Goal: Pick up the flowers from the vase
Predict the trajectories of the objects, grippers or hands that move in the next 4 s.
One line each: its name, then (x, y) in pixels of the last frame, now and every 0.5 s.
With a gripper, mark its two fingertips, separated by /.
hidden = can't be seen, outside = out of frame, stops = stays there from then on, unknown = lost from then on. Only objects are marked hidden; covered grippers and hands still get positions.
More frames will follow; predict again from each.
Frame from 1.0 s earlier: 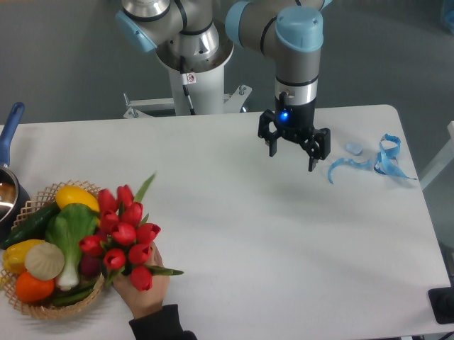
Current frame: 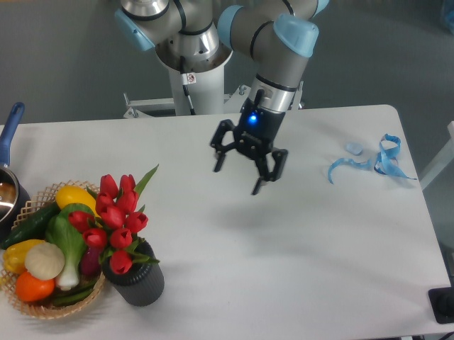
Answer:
red tulip bouquet: (115, 227) (115, 227) (115, 227) (114, 225) (108, 220) (101, 214) (99, 208) (147, 191) (199, 176)
gripper: (254, 192)/(218, 171) (186, 224)/(157, 191) (148, 252)/(125, 213) (128, 262)/(109, 223) (112, 245)/(112, 245) (110, 231)/(110, 231) (107, 226)/(107, 226) (130, 211)/(130, 211) (269, 181)/(269, 181)

